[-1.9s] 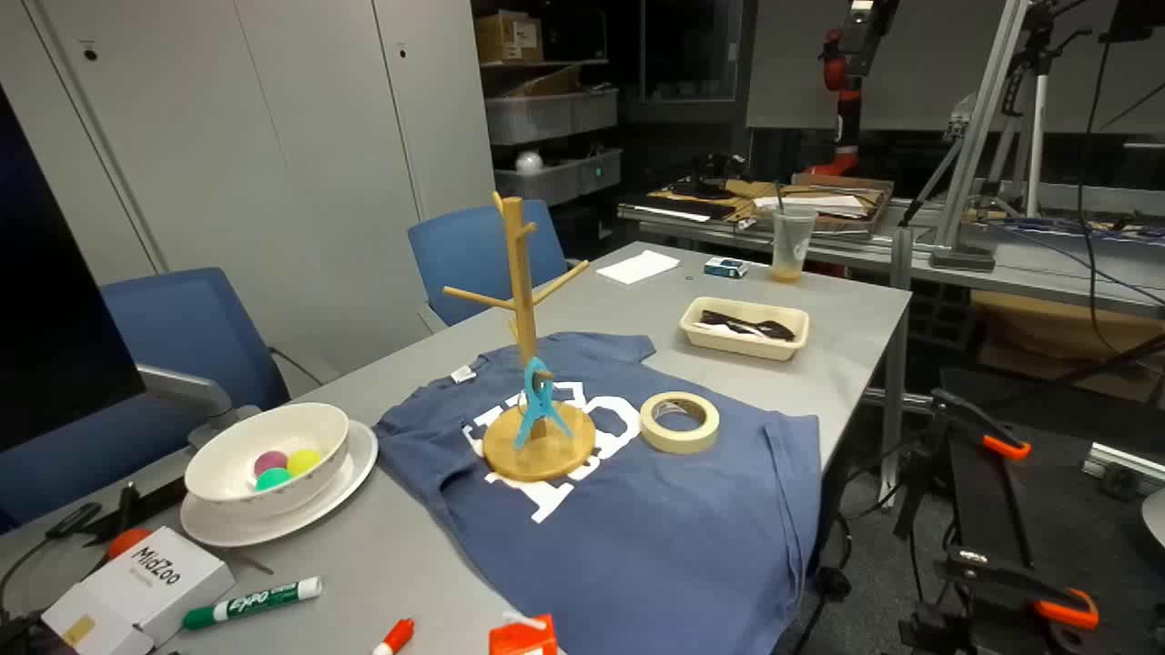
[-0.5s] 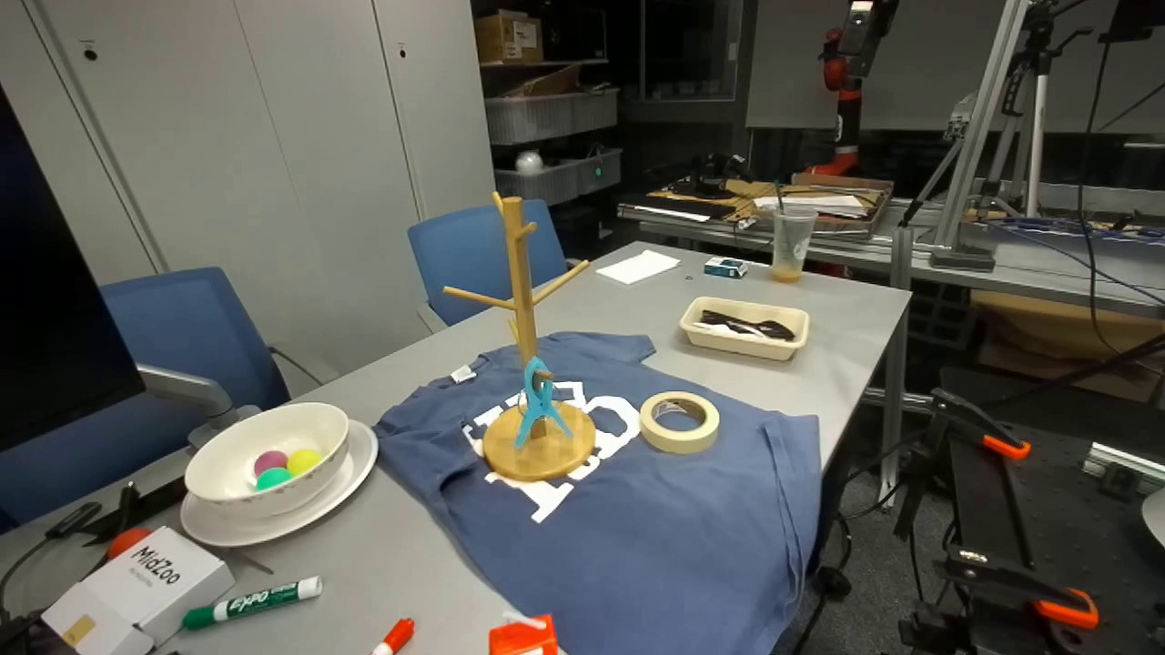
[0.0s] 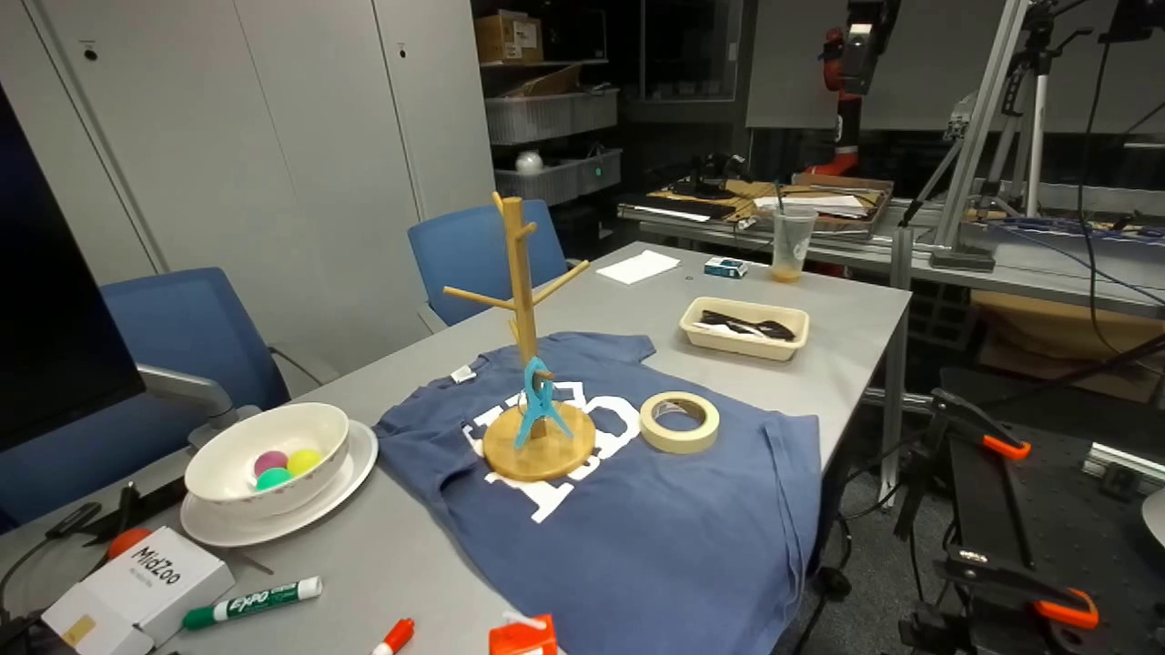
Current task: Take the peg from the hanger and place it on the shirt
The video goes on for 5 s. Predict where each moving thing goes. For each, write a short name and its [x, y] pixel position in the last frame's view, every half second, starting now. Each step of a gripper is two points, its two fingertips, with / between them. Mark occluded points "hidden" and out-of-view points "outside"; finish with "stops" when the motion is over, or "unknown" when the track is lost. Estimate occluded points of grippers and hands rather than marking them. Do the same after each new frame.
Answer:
gripper: [856, 92]/[849, 78] [846, 146]/[842, 145] [793, 195]/[790, 209] [772, 217]/[774, 240] [772, 219]/[773, 242] [759, 257]/[755, 283] [735, 297]/[727, 323] [690, 325]/[682, 356] [661, 325]/[654, 358] [662, 328]/[654, 360] [643, 338]/[637, 364]

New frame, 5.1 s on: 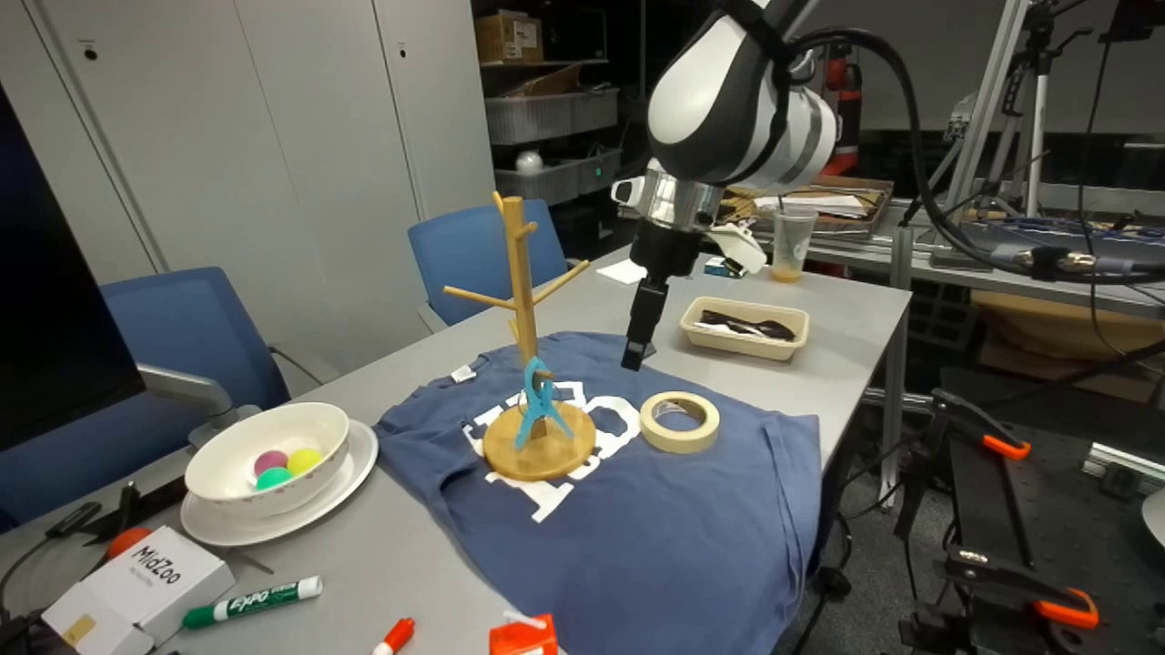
gripper: [639, 340]/[633, 365] [622, 358]/[615, 382] [623, 366]/[617, 391] [612, 379]/[609, 409] [592, 382]/[589, 412] [579, 395]/[578, 426] [561, 404]/[563, 438] [553, 393]/[554, 427] [550, 400]/[550, 415] stops

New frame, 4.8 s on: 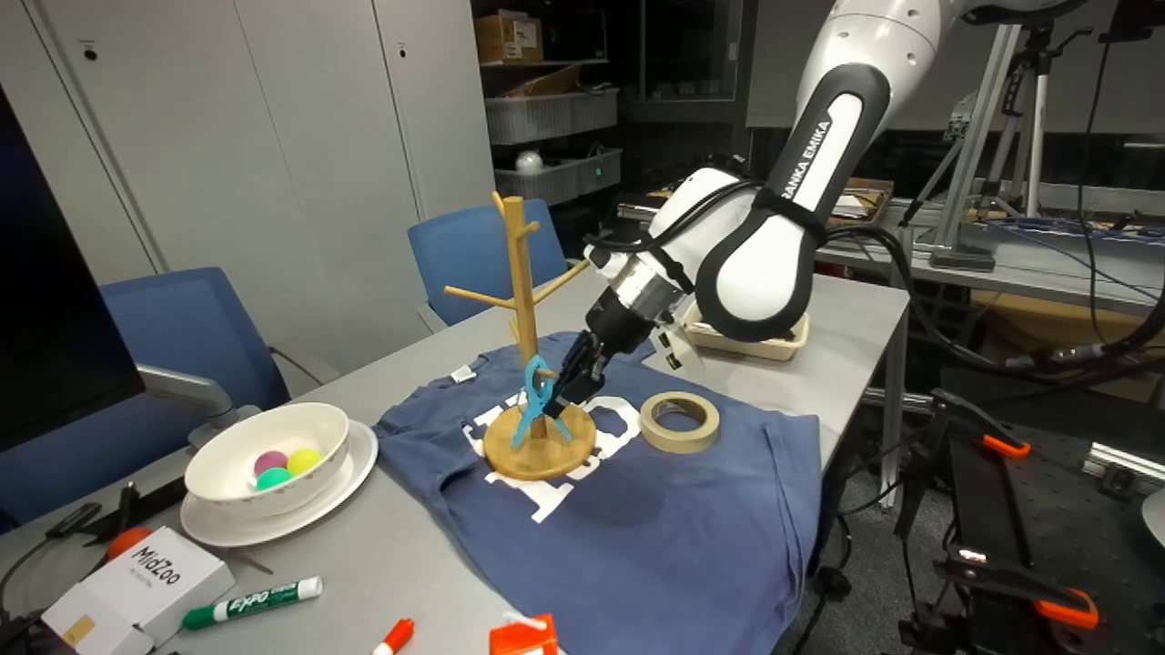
blue plastic clothes peg: [539, 402] [546, 402] [552, 399] [574, 408] [614, 425] [636, 428] [632, 433] [629, 440] stops
gripper: [551, 402]/[550, 412] [558, 402]/[557, 413] [563, 400]/[563, 410] [583, 409]/[585, 418] [630, 429]/[632, 437] [650, 425]/[649, 432] [645, 434]/[643, 441] [635, 432]/[633, 442] [641, 421]/[635, 447] [623, 410]/[619, 440] [601, 386]/[599, 419]

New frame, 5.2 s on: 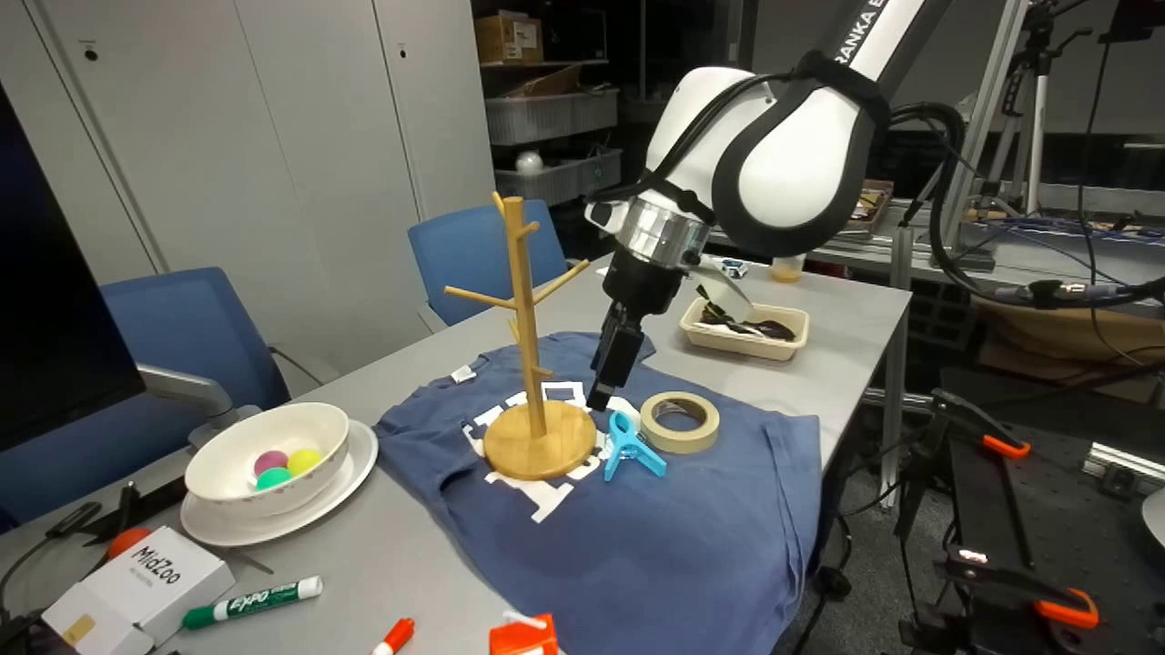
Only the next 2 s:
gripper: [598, 370]/[596, 405] [614, 332]/[616, 370] [629, 291]/[632, 332] [626, 266]/[628, 307] [622, 244]/[621, 284]

